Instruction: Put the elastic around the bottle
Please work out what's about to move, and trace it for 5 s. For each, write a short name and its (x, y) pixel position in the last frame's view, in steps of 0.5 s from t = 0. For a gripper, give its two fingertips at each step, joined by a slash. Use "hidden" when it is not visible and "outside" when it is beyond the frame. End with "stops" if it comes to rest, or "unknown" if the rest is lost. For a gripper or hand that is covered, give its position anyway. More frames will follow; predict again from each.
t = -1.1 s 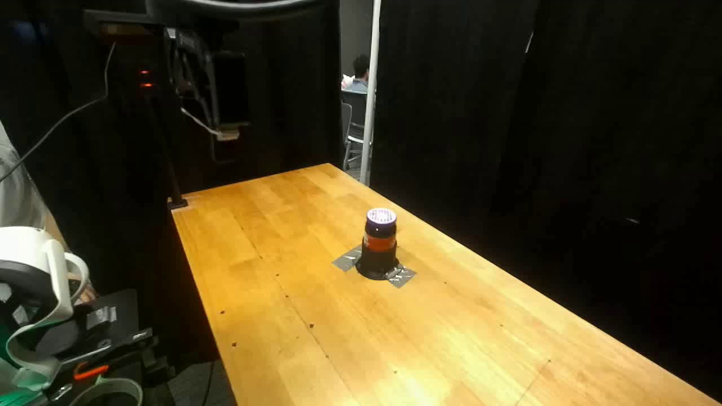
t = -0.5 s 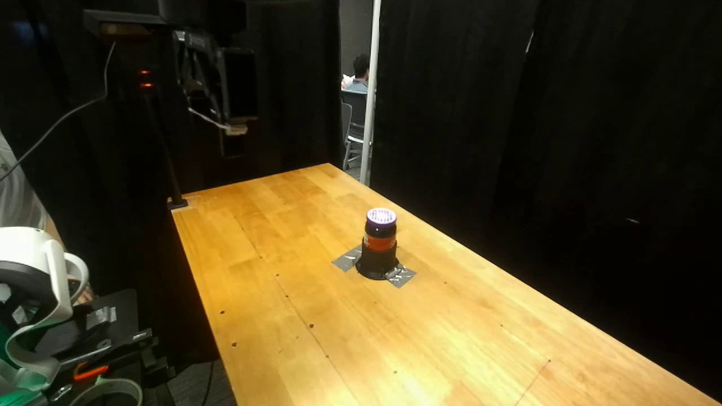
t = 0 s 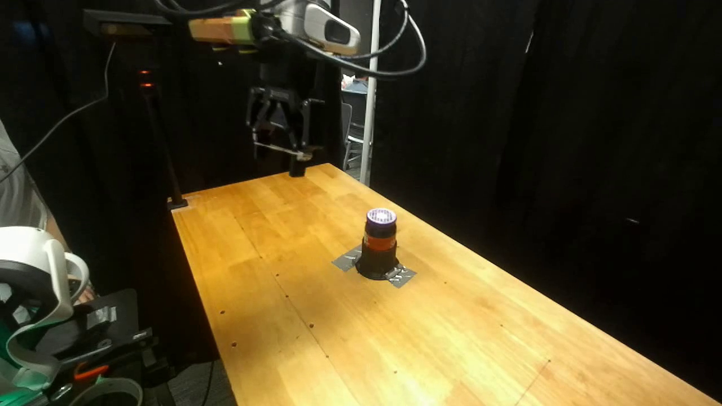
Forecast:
white elastic band: (282, 150) (358, 166) (385, 195) (384, 207) (384, 218) (382, 228) (376, 231) (371, 233) (369, 233) (371, 230) (370, 226)
gripper: (297, 176)/(264, 160) (378, 189)/(346, 176) (402, 210)/(371, 197) (407, 224)/(377, 210) (408, 235)/(379, 220) (397, 242)/(368, 223) (386, 250)/(358, 227) (373, 259)/(351, 239) (362, 253)/(355, 247) (358, 240)/(354, 237) (353, 230)/(349, 227)

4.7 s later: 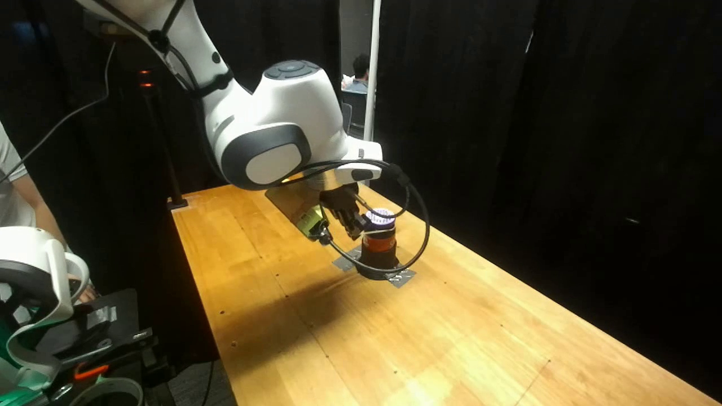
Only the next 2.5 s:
gripper: (355, 236)/(351, 233) (352, 223)/(348, 220) (360, 233)/(356, 230) (364, 229)/(361, 225) (364, 225)/(360, 222) (362, 220)/(353, 213)

